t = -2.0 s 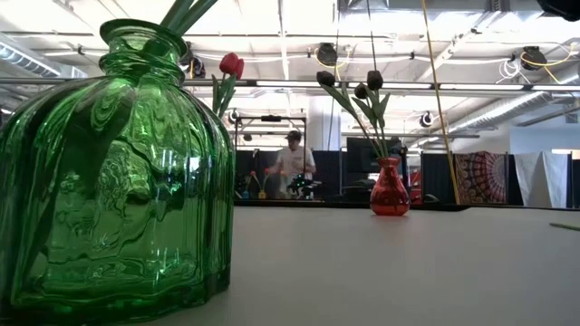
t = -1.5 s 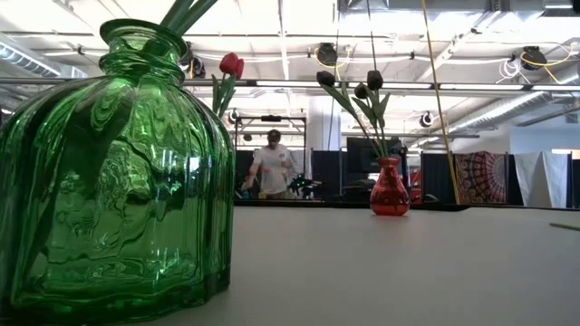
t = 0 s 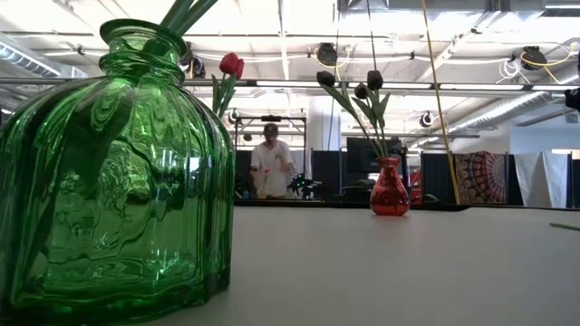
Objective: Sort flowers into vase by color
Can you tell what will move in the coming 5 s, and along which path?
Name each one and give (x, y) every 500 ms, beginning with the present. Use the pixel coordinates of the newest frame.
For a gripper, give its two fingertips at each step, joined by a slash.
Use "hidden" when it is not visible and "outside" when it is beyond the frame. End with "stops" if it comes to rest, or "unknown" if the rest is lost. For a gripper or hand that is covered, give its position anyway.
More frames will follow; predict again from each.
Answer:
pink tulip: (566, 226) (541, 228) (536, 178) (504, 94) (480, 42) hidden hidden hidden hidden hidden hidden

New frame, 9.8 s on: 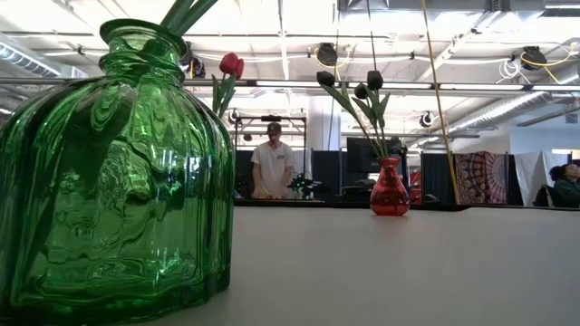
pink tulip: hidden hidden (103, 8) (163, 10) hidden (145, 9) (139, 7) (154, 10) (151, 10) (162, 11) (163, 10)

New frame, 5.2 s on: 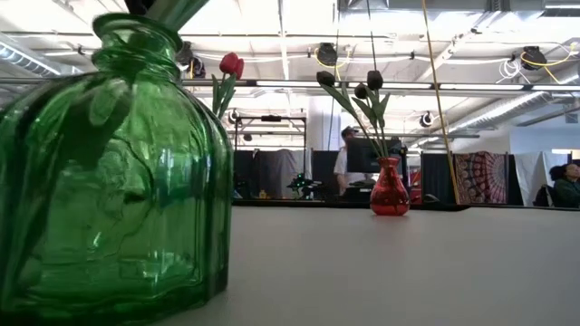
pink tulip: (161, 9) hidden hidden hidden (179, 50) (219, 114) (259, 179) (283, 217) stops
green glass vase: (111, 179) (104, 178) (97, 177) stops
robot's left gripper: outside outside outside outside outside outside outside outside (250, 95)/(262, 81) (269, 166)/(285, 154) (277, 195)/(292, 185)

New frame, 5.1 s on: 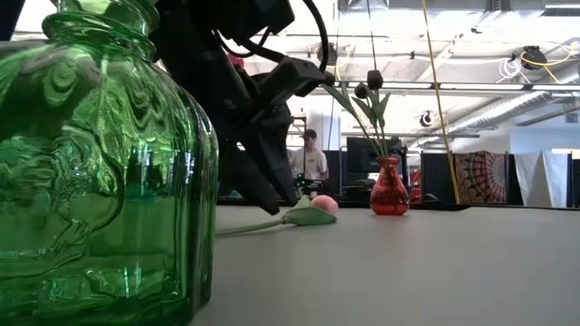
robot's left gripper: (278, 195)/(293, 185) (284, 194)/(298, 186) (298, 178)/(312, 169) (277, 158)/(291, 150) (292, 142)/(307, 133) (283, 173)/(299, 167) (292, 168)/(306, 164) (286, 170)/(300, 166) (285, 172)/(300, 168) (282, 187)/(297, 183) (272, 208)/(287, 207)

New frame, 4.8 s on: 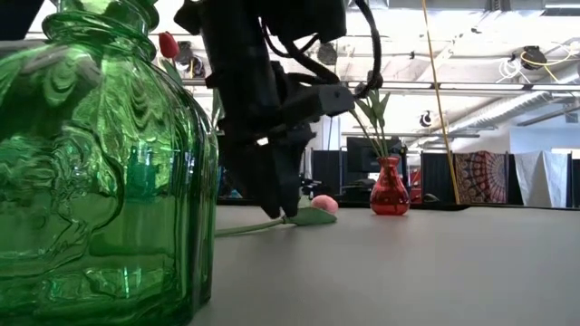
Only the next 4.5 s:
pink tulip: (283, 217) (285, 217) (299, 210) (303, 167) (296, 93) (229, 35) hidden hidden hidden hidden
robot's left gripper: (275, 198)/(290, 196) (274, 208)/(287, 207) (280, 208)/(282, 207) (287, 172)/(288, 172) (289, 93)/(290, 92) (255, 31)/(256, 31) outside outside outside outside

